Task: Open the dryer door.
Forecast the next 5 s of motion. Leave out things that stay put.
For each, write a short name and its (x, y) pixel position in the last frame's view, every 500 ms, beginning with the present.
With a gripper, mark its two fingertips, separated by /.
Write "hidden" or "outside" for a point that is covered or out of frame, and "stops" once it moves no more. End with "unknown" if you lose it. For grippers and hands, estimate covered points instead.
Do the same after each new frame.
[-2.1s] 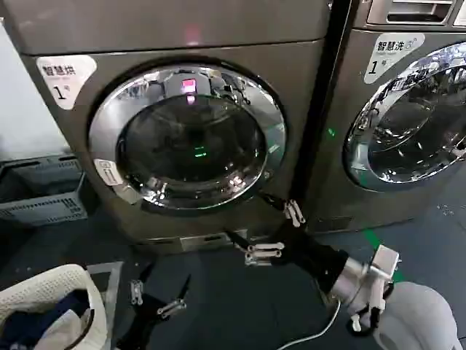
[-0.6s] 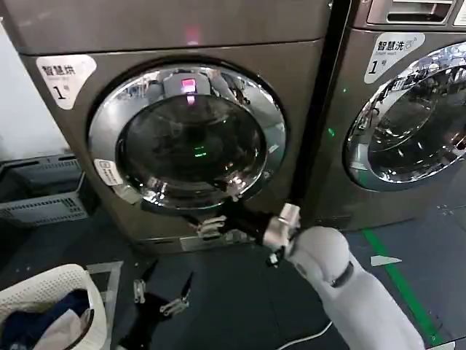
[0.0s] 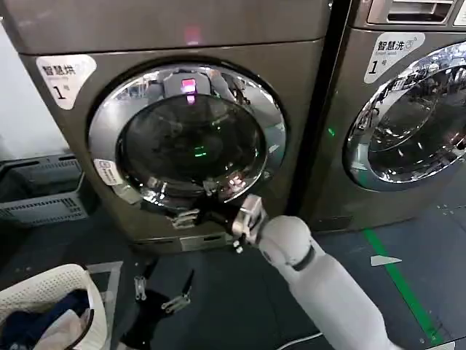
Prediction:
round chrome and glass dryer door: (188, 137) (188, 137) (188, 137) (188, 137) (188, 137) (188, 137) (188, 137) (188, 137) (186, 138) (179, 143) (170, 151)
left gripper: (159, 257)/(194, 269) (162, 258)/(197, 272) (162, 258)/(197, 272) (162, 258)/(197, 272) (163, 258)/(198, 272) (163, 258)/(198, 272) (163, 257)/(198, 271) (162, 257)/(197, 271) (163, 258)/(198, 272) (159, 258)/(195, 272) (146, 261)/(182, 274)
right gripper: (155, 209)/(189, 179) (142, 205)/(173, 176) (131, 204)/(160, 174) (120, 204)/(148, 174) (112, 205)/(139, 174) (103, 205)/(129, 174) (99, 206)/(125, 174) (102, 206)/(127, 174) (96, 209)/(122, 176) (79, 221)/(108, 183) (67, 238)/(98, 194)

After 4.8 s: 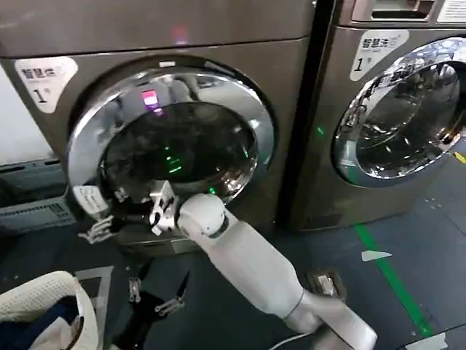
round chrome and glass dryer door: (172, 148) (168, 154) (167, 160) (167, 164) (167, 169) (175, 177) (182, 184) (191, 190) (198, 195) (202, 198) (204, 200)
left gripper: (154, 258)/(189, 271) (134, 265)/(171, 279) (104, 268)/(143, 279) (67, 267)/(107, 274) (30, 266)/(72, 270) (27, 244)/(68, 248) (31, 232)/(73, 237) (45, 227)/(86, 234) (63, 219)/(99, 234) (89, 219)/(121, 239) (117, 221)/(145, 246)
right gripper: (67, 233)/(98, 190) (68, 246)/(97, 201) (72, 258)/(99, 209) (79, 270)/(104, 217) (86, 281)/(108, 224) (103, 298)/(119, 234) (123, 308)/(133, 241) (141, 319)/(146, 246) (165, 329)/(161, 254) (197, 312)/(194, 244) (229, 287)/(230, 230)

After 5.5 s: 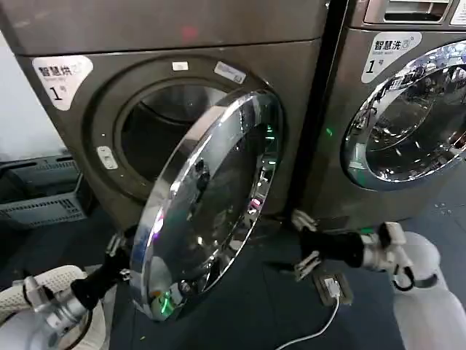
round chrome and glass dryer door: (207, 203) (219, 210) (235, 219) (261, 226) (282, 228) (319, 224) (354, 215) (377, 192) (377, 185) (378, 179) (377, 173)
left gripper: (144, 223)/(169, 252) (169, 228)/(189, 271) (192, 233)/(210, 289) (221, 237)/(230, 282) (245, 233)/(250, 279) (272, 219)/(281, 263) (299, 206)/(312, 248) (325, 195)/(340, 234) (332, 190)/(349, 228) (339, 186)/(358, 223) (344, 182)/(364, 218)
right gripper: (262, 263)/(267, 216) (322, 219)/(352, 185) (390, 171)/(434, 152) outside outside outside outside outside outside outside outside

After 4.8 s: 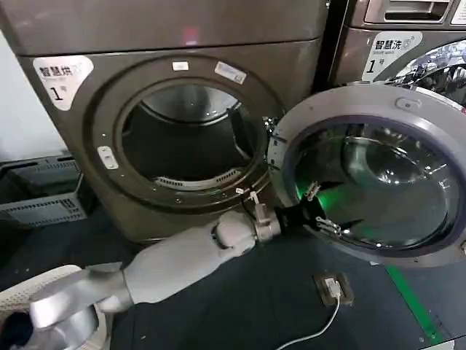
round chrome and glass dryer door: (378, 175) (377, 169) (376, 166) stops
left gripper: (344, 183)/(363, 219) (344, 181)/(364, 216) (345, 180)/(366, 215) (341, 180)/(363, 216) (320, 181)/(339, 221) (271, 186)/(289, 226) (202, 210)/(209, 249) (129, 234)/(126, 274) (87, 244)/(77, 283) (65, 249)/(49, 287) (63, 262)/(43, 296)

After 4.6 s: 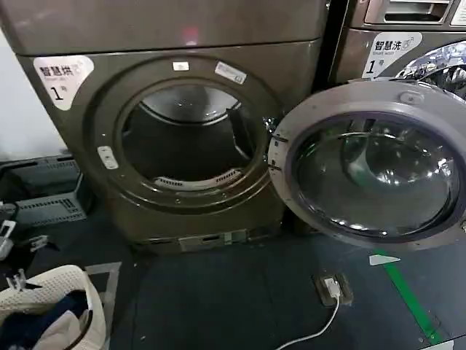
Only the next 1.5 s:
left gripper: (60, 250)/(43, 287) (64, 265)/(43, 298) (58, 268)/(35, 303) (56, 270)/(31, 307)

